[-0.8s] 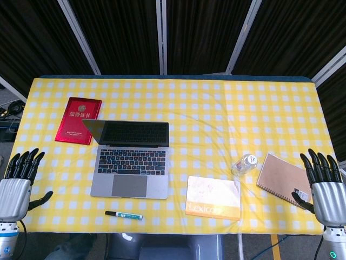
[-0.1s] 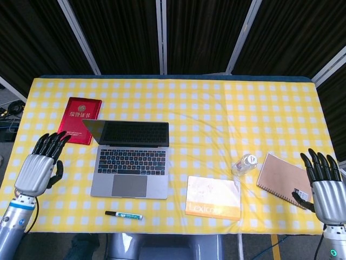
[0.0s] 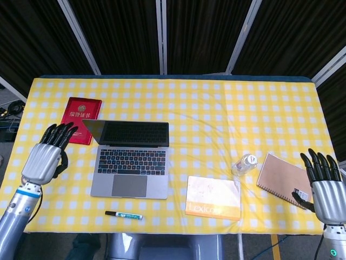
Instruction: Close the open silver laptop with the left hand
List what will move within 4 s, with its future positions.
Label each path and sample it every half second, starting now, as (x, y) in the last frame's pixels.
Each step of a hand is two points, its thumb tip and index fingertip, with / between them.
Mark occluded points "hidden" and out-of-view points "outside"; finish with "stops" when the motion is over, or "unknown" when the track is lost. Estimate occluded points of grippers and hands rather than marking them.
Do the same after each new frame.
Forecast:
silver laptop: (130, 159) (130, 159) (130, 160) (130, 168) (129, 171) stops
left robot hand: (63, 151)/(77, 128) (95, 129)/(110, 109) (100, 134)/(114, 120) (96, 145)/(112, 136) (92, 166)/(110, 157) (101, 179)/(118, 172) (110, 188)/(125, 183) (109, 185)/(125, 178) (103, 175)/(121, 166)

